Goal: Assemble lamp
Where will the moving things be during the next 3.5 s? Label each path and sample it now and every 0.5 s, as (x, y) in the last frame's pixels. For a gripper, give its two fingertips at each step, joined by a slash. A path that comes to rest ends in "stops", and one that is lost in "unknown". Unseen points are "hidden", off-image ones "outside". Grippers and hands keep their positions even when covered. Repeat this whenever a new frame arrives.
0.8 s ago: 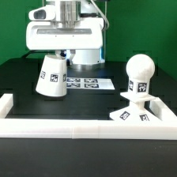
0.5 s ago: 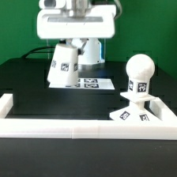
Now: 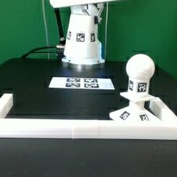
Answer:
white lamp shade: (82, 37) (95, 35) (113, 31) (123, 27) (134, 30) (140, 42) (135, 59) (131, 75)
white lamp base: (136, 111) (136, 111) (136, 111) (136, 111) (136, 111) (135, 110) (132, 109) (128, 109)
gripper: (93, 24)/(95, 23) (99, 26)/(101, 26) (131, 13)/(133, 12) (129, 14)/(131, 14) (147, 9)/(150, 9) (154, 27)/(156, 27) (152, 53)/(154, 52) (149, 54)/(161, 52)

